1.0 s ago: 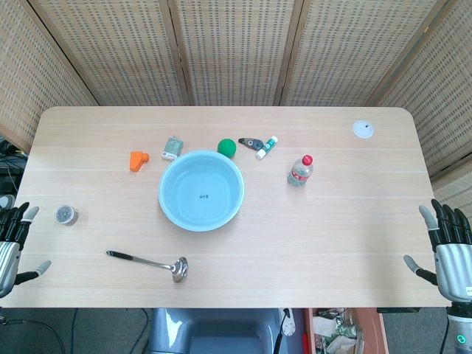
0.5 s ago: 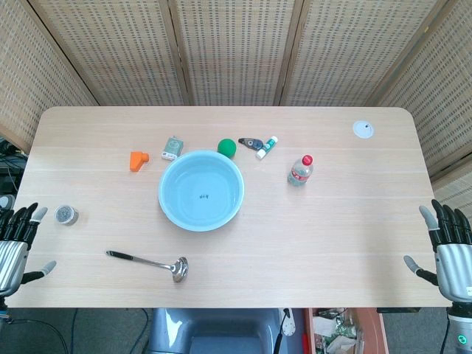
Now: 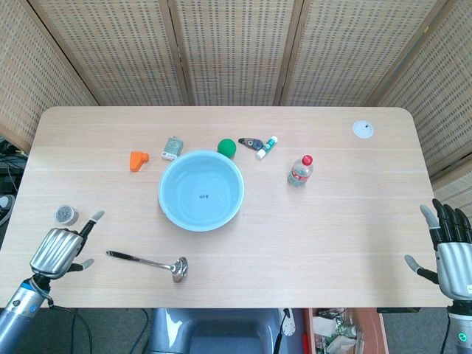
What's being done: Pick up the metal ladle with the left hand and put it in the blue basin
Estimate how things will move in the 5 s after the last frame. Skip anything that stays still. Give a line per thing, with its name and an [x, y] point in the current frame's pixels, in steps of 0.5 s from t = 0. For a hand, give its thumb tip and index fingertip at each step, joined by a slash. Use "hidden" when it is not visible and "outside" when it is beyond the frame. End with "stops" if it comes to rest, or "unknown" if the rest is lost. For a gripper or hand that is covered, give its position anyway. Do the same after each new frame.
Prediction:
metal ladle with black handle: [153, 263] [153, 263] [153, 263] [153, 263] [153, 263] [150, 268] [150, 257] [157, 246] [170, 212] [178, 184] [193, 184]
left robot hand: [93, 260]/[103, 212] [110, 263]/[122, 237] [117, 259]/[124, 246] [121, 261]/[128, 249] [123, 263]/[130, 251] [122, 261]/[127, 252] [121, 251]/[124, 244] [127, 240]/[130, 232] [137, 205]/[140, 196] [147, 176]/[150, 167] [170, 170]/[174, 164]
right robot hand: [406, 256]/[421, 205] [404, 256]/[419, 206] [403, 257]/[418, 206] [403, 257]/[419, 206] [404, 257]/[420, 206] [404, 257]/[419, 206] [403, 256]/[418, 206] [405, 254]/[420, 204] [410, 250]/[428, 199] [414, 248]/[433, 198] [421, 247]/[442, 197]

